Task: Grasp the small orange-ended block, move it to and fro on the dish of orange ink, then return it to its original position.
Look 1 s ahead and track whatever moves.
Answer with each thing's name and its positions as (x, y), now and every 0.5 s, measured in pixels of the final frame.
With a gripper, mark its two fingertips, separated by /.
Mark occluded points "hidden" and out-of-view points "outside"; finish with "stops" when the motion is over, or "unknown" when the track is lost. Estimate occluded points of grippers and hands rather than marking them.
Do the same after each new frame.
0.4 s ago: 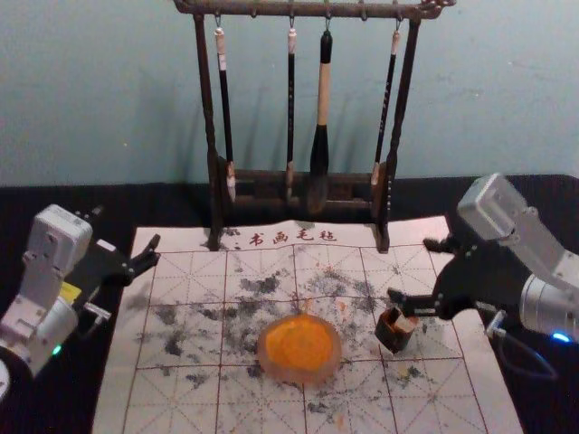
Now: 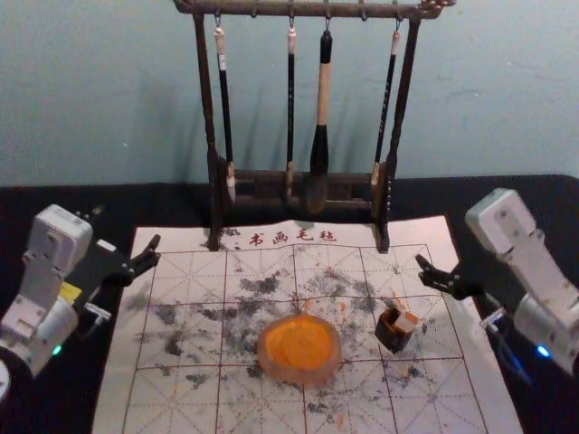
robot's right gripper: (422, 256)/(470, 217) (432, 279)/(482, 247) (431, 281)/(480, 249)

